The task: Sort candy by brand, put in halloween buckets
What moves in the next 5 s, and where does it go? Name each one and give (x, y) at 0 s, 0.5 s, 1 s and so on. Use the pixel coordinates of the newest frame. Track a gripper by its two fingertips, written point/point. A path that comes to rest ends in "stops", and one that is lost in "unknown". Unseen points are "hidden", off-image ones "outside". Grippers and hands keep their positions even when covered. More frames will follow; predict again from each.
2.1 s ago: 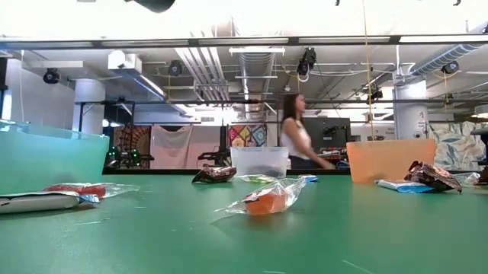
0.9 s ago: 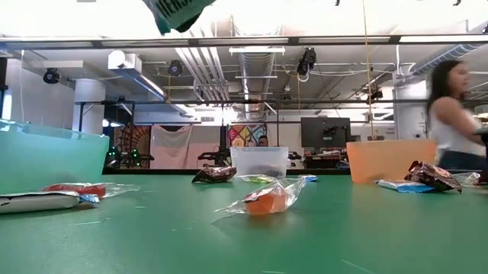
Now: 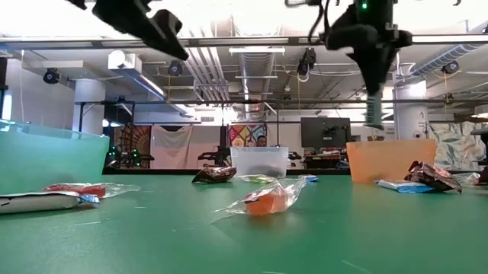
brown candy packet: (433, 177) (433, 177) (433, 177) (433, 177) (433, 177) (405, 157) (358, 124) (308, 100) (262, 114) (255, 135) (263, 167)
robot's left gripper: (185, 57)/(165, 46) (177, 36)/(158, 21) (171, 48)/(151, 35) (172, 55)/(156, 46) (171, 58)/(155, 49) (169, 65)/(154, 58) (172, 62)/(156, 54) (175, 57)/(160, 48) (173, 60)/(160, 47) stops
robot's right gripper: (375, 91)/(376, 91) (374, 104)/(380, 102) (357, 99)/(366, 100) (382, 67)/(399, 77) (434, 128)/(456, 128) (426, 176)/(450, 176) (430, 167)/(431, 167) (310, 92)/(311, 93) (267, 118)/(267, 118) (256, 129)/(259, 129) (249, 114)/(259, 119)

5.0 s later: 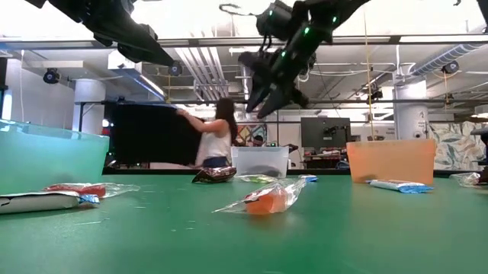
orange candy in clear wrapper: (471, 180) (471, 180) (471, 180) (471, 180) (471, 180) (467, 176) (412, 124) (275, 62) (224, 64) (213, 58) (172, 53)
robot's left gripper: (172, 62)/(159, 50) (172, 61)/(160, 49) (173, 61)/(160, 48) (173, 60)/(160, 48) (174, 59)/(161, 47) (178, 66)/(165, 55) (184, 55)/(171, 41) (217, 42)/(204, 22) (223, 47)/(215, 30) (214, 52)/(214, 51) (173, 38)/(172, 37)
robot's right gripper: (250, 111)/(259, 116) (320, 69)/(329, 79) (453, 75)/(466, 79) outside outside outside (435, 128)/(435, 128) (270, 69)/(270, 69) (222, 70)/(222, 70) (219, 66)/(219, 67) (223, 42)/(232, 49)

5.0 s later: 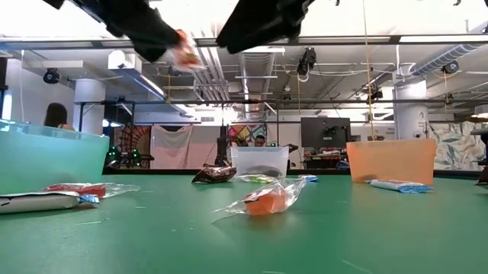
orange candy in clear wrapper: (184, 52) (13, 70) hidden hidden hidden hidden hidden hidden hidden hidden hidden
white and blue Hershey's bar: hidden hidden hidden hidden hidden hidden hidden hidden (480, 193) (427, 146) (386, 118)
robot's left gripper: (179, 41)/(179, 41) (16, 62)/(15, 61) (9, 88)/outside (30, 86)/(2, 69) (115, 40)/(88, 27) (129, 41)/(104, 33) (141, 45)/(120, 39) (143, 43)/(122, 36) (144, 42)/(123, 34) (144, 42)/(123, 34) (147, 34)/(127, 25)
robot's right gripper: (222, 44)/(230, 51) (228, 39)/(238, 48) (230, 43)/(241, 52) (260, 70)/(268, 79) (408, 111)/(404, 115) outside outside outside outside (429, 139)/(427, 139) (317, 59)/(317, 59)

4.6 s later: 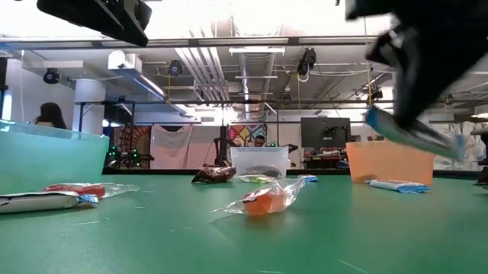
white and blue Hershey's bar: (413, 134) (379, 113) (358, 101) hidden hidden hidden hidden hidden hidden hidden hidden
red candy in clear wrapper: (88, 190) (88, 190) (88, 190) (88, 190) (88, 190) (88, 190) (89, 189) (91, 188) (102, 168) hidden hidden
robot's left gripper: (144, 42)/(123, 33) (146, 33)/(125, 23) (129, 57)/(109, 47) (127, 63)/(108, 52) (132, 103)/(118, 95) (121, 123)/(103, 111) (126, 166)/(113, 163) (128, 193)/(116, 198) (134, 191)/(134, 191) (100, 61)/(100, 61) (38, 108)/(37, 108)
robot's right gripper: (404, 121)/(403, 121) (311, 60)/(311, 60) (377, 106)/(377, 106) (372, 119)/(380, 114) (314, 107)/(323, 107) (304, 102)/(315, 103) (302, 103)/(313, 105) (305, 101)/(316, 103) (303, 101)/(315, 104) (303, 102)/(315, 105) (290, 109)/(304, 113)

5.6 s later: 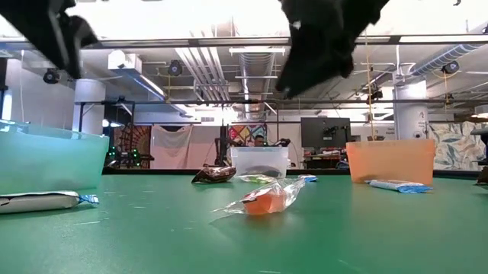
white and blue Hershey's bar: (42, 202) (42, 202) (42, 202) (42, 202) (43, 201) (43, 200) (100, 175) (194, 135) (288, 95) (352, 105) hidden
robot's left gripper: (76, 78)/(63, 70) (81, 24)/(65, 13) (75, 21)/(57, 10) (75, 21)/(58, 10) (75, 22)/(58, 11) (75, 23)/(58, 12) (75, 23)/(58, 12) (75, 22)/(58, 11) (75, 23)/(58, 12) (95, 13)/(82, 5) (137, 18)/(128, 13)
robot's right gripper: (280, 88)/(290, 95) (196, 31)/(204, 45) (68, 57)/(95, 72) (13, 126)/(50, 133) (25, 177)/(66, 170) (52, 207)/(67, 204) (99, 191)/(105, 190) (208, 134)/(208, 135) (307, 88)/(307, 86) (370, 104)/(372, 100) (392, 120)/(397, 118)

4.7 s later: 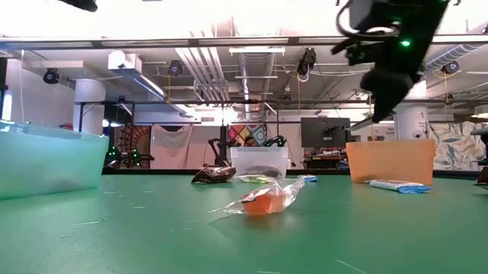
brown candy packet: (214, 174) (214, 174) (214, 174) (214, 174) (215, 174) (217, 172) (230, 140) (243, 117) (252, 160) (253, 169) (253, 169)
robot's left gripper: (94, 9)/(76, 0) (150, 31)/(143, 28) (187, 86)/(187, 83) (208, 141)/(212, 144) (212, 166)/(221, 173) (212, 174)/(213, 175) (227, 106)/(227, 105) (244, 114)/(244, 114) (248, 131)/(252, 132) (231, 98)/(233, 96) (178, 64)/(172, 51)
robot's right gripper: (378, 120)/(380, 117) (389, 116)/(401, 116) (336, 82)/(349, 93) (320, 92)/(333, 101) (320, 97)/(333, 106) (320, 98)/(333, 106) (319, 97)/(332, 105) (317, 94)/(330, 103) (318, 95)/(331, 103) (307, 84)/(320, 95) (280, 115)/(293, 119)

